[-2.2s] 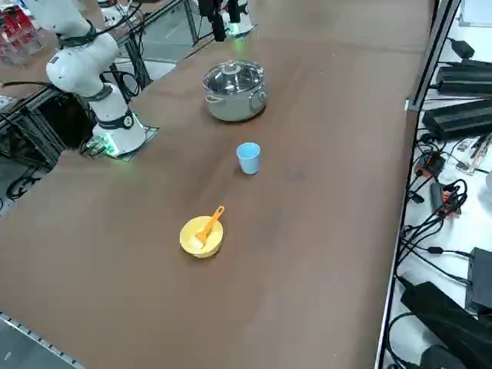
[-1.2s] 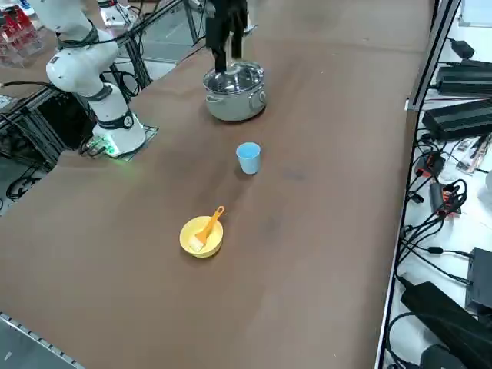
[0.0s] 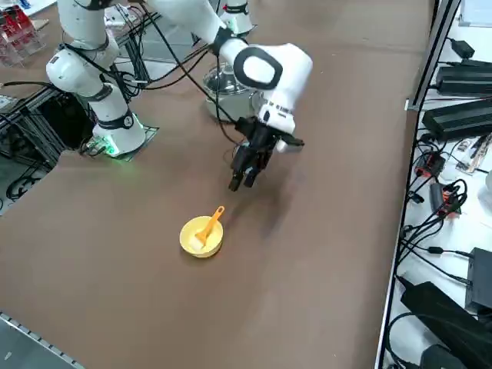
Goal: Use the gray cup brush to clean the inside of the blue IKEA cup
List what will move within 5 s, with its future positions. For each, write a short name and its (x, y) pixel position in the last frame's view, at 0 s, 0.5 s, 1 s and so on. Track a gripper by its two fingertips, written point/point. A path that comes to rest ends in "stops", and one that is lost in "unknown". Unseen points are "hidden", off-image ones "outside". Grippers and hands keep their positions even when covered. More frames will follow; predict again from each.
gripper: (232, 189)/(247, 187) (226, 203)/(239, 204) (220, 205)/(233, 207) (216, 209)/(228, 212) (215, 210)/(226, 213) (215, 211)/(225, 213) (215, 212)/(224, 215) (215, 213)/(223, 215) stops

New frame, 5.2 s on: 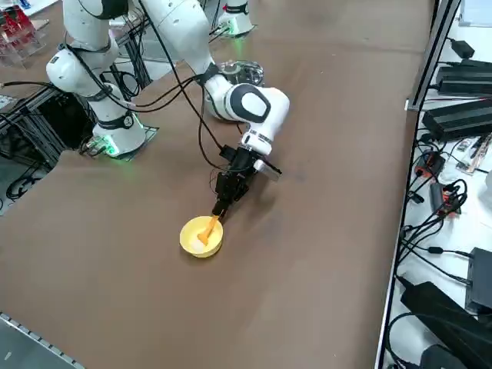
orange brush with white bristles: (207, 231) (211, 224) (219, 202) (234, 162) (247, 131) (246, 134) (245, 138) (244, 142) (244, 146) (244, 149) (247, 151)
gripper: (217, 215)/(218, 215) (221, 209)/(222, 209) (226, 183)/(227, 183) (238, 140)/(239, 140) (253, 104)/(253, 103) (254, 109)/(255, 108) (249, 120)/(250, 119) (244, 127)/(245, 126) (243, 131)/(243, 131) (243, 136)/(244, 136) (247, 137)/(248, 137)

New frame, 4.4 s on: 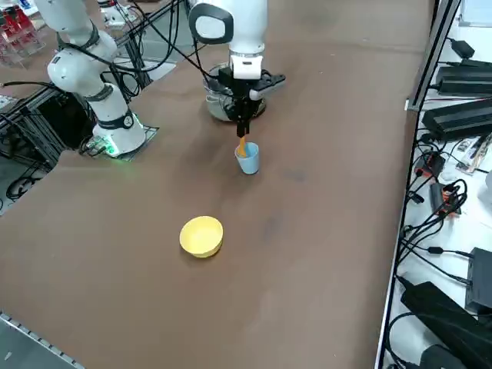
orange brush with white bristles: (243, 149) (246, 150) (249, 151) (250, 149) (251, 147) (250, 149) (249, 151) (247, 154) (249, 153) (252, 152) (253, 151)
gripper: (243, 135)/(243, 135) (246, 137)/(246, 137) (250, 137)/(251, 137) (252, 136)/(253, 135) (253, 133)/(254, 133) (248, 134)/(248, 134) (245, 137)/(246, 137) (247, 142)/(248, 141) (254, 140)/(255, 139) (258, 137)/(258, 137) (251, 138)/(252, 137)

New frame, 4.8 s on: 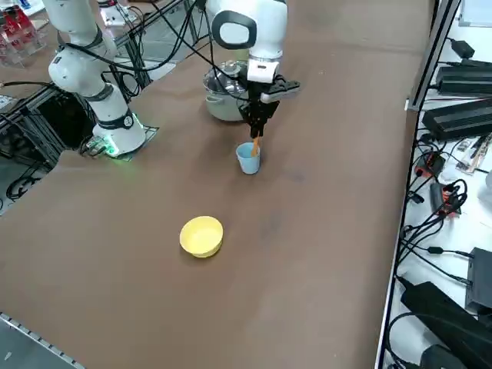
orange brush with white bristles: (254, 151) (253, 152) (252, 153) (251, 154) (254, 151) (253, 149) (251, 148) (247, 150) (243, 151) (250, 150) (256, 149)

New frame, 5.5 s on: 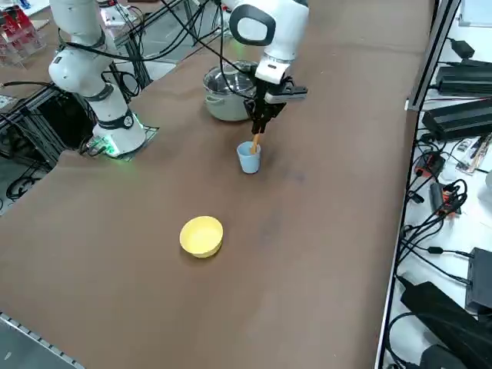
orange brush with white bristles: (254, 147) (253, 147) (252, 147) (246, 139) (237, 139) (223, 169) (208, 198) (198, 221) (199, 224) (200, 226) (202, 228)
gripper: (257, 133)/(257, 133) (251, 134)/(251, 134) (252, 135)/(253, 135) (256, 119)/(257, 118) (238, 120)/(239, 120) (221, 153)/(222, 153) (209, 190)/(210, 190) (201, 202)/(202, 202) (201, 206)/(202, 206) (202, 207)/(203, 207) (200, 208)/(211, 207)

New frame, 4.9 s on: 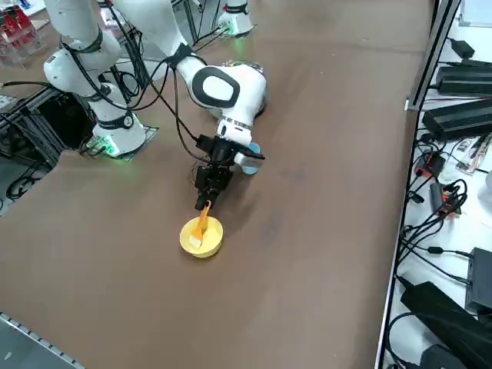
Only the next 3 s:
gripper: (200, 209)/(208, 208) (209, 198)/(227, 196) (227, 173)/(246, 170) (234, 122)/(254, 115) (239, 83)/(260, 71) (237, 55)/(258, 39) (221, 43)/(242, 27)

